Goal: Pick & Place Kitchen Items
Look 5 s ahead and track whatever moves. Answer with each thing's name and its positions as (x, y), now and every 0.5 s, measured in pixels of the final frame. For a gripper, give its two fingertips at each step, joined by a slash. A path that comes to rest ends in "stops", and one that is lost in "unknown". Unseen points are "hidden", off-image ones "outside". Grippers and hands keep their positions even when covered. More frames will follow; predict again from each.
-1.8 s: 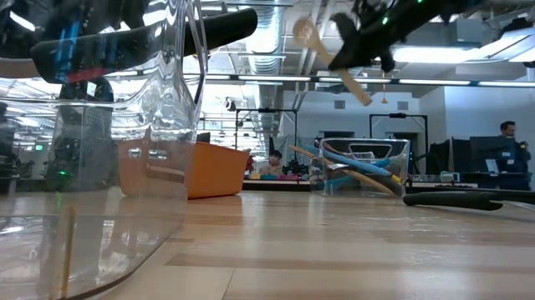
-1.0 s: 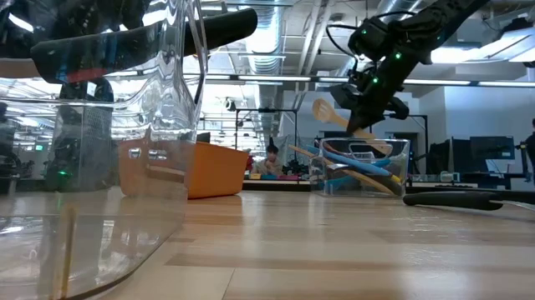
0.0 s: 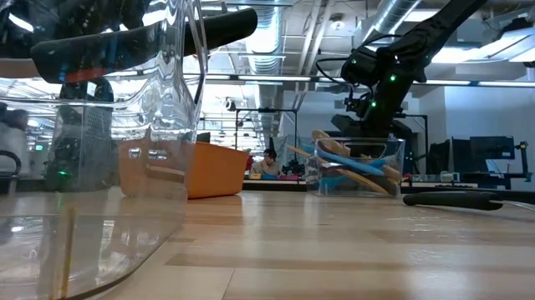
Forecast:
robot's right gripper: (350, 159)/(356, 160) (343, 121)/(355, 126) (352, 49)/(354, 60) outside/(372, 12) outside/(377, 5) outside/(368, 9) outside/(368, 8) outside outside (470, 22)/(470, 22) (520, 49)/(520, 49)

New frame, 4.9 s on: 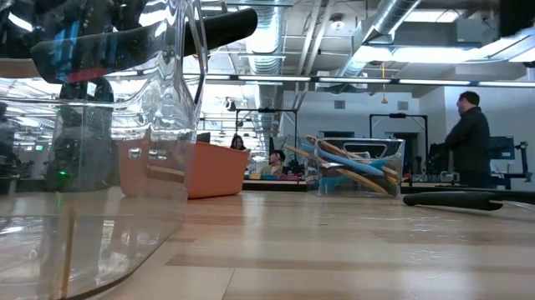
grey spatula with black handle: (478, 201) (478, 201) (478, 201) (478, 201) (479, 201) (479, 201) (469, 168) (453, 106) (433, 81) (408, 74) (383, 67)
robot's right gripper: (505, 34)/(505, 34) (518, 104)/(518, 104) (506, 140)/(511, 144) (504, 186)/(532, 193) (511, 227)/outside (522, 227)/(532, 226) (513, 189)/(518, 189) (451, 113)/(455, 114) (399, 85)/(403, 85) (364, 38)/(368, 36) (351, 58)/(354, 56)

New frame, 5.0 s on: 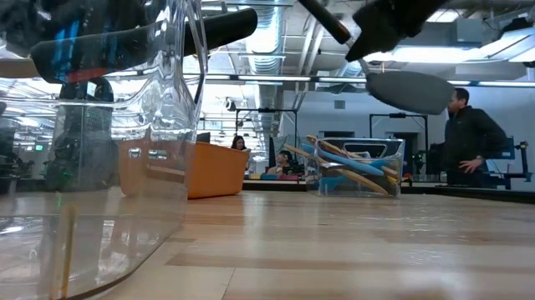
grey spatula with black handle: (383, 67) (355, 52) (326, 37) (313, 27) (322, 26) (322, 26) (322, 26) (316, 23) (283, 27) (247, 21) hidden
robot's right gripper: (351, 58)/(354, 56) (319, 34)/(322, 35) (291, 10)/(294, 12) outside outside outside outside outside outside (389, 48)/(389, 48) (373, 95)/(373, 95)

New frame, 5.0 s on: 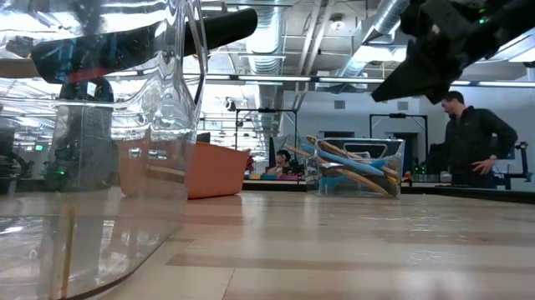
grey spatula with black handle: hidden hidden (67, 8) (75, 26) (91, 50) (104, 69) stops
robot's left gripper: outside outside (104, 1)/outside (85, 31)/(82, 13) (79, 64)/(76, 49) (71, 64)/(62, 28) (79, 14)/outside outside outside outside outside
robot's right gripper: (373, 95)/(373, 95) (362, 89)/(362, 89) (362, 89)/(362, 89) (362, 89)/(362, 89) (364, 87)/(364, 87) (364, 87)/(364, 87) (364, 87)/(364, 87) (365, 87)/(365, 87) (366, 84)/(366, 84) (354, 23)/(354, 23) outside

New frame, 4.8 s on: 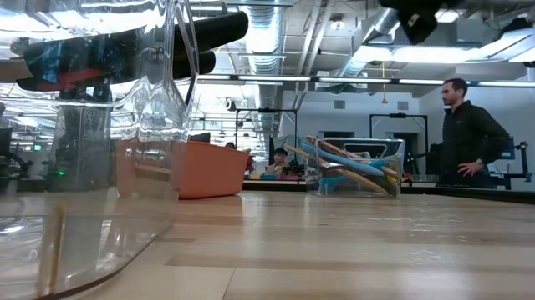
robot's left gripper: outside outside outside outside outside outside outside outside (98, 1)/(98, 1) (100, 30)/(100, 30) (99, 30)/(99, 30)
robot's right gripper: (378, 1)/(378, 1) outside outside outside outside outside outside (447, 4)/(447, 4) (434, 49)/(434, 49) (439, 69)/(439, 69) (438, 70)/(438, 70)

